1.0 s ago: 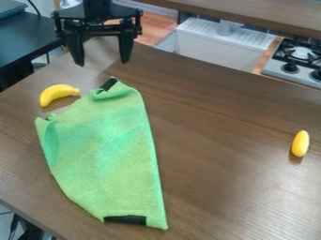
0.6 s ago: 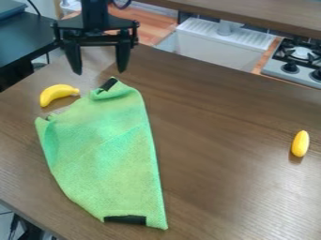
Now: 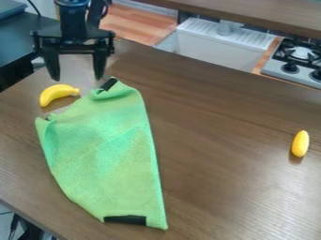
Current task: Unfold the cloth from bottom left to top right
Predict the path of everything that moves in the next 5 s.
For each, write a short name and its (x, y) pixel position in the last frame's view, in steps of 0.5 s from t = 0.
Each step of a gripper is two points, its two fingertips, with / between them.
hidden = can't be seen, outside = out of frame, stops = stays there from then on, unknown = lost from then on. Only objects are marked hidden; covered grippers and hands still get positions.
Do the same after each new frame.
green cloth with black taped corners: (107, 153) (107, 153) (107, 153) (108, 153) (108, 153) (110, 154) (113, 152) (118, 145) (126, 139) (138, 137) (153, 141)
black robot gripper: (57, 81)/(98, 79) (36, 97)/(79, 99) (29, 121)/(73, 126) (33, 126)/(63, 129) (40, 125)/(56, 127) (75, 115)/(84, 116) (127, 109)/(135, 110) (177, 109)/(185, 110) (204, 110)/(211, 111) (225, 104)/(233, 105) (242, 95)/(251, 96)

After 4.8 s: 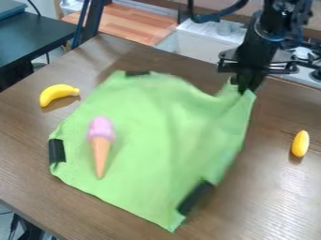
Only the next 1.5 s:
green cloth with black taped corners: (151, 141) (156, 142) (159, 143) (160, 144)
black robot gripper: (242, 94)/(250, 95) (244, 97)/(253, 98) (245, 98)/(262, 99) (244, 94)/(279, 96)

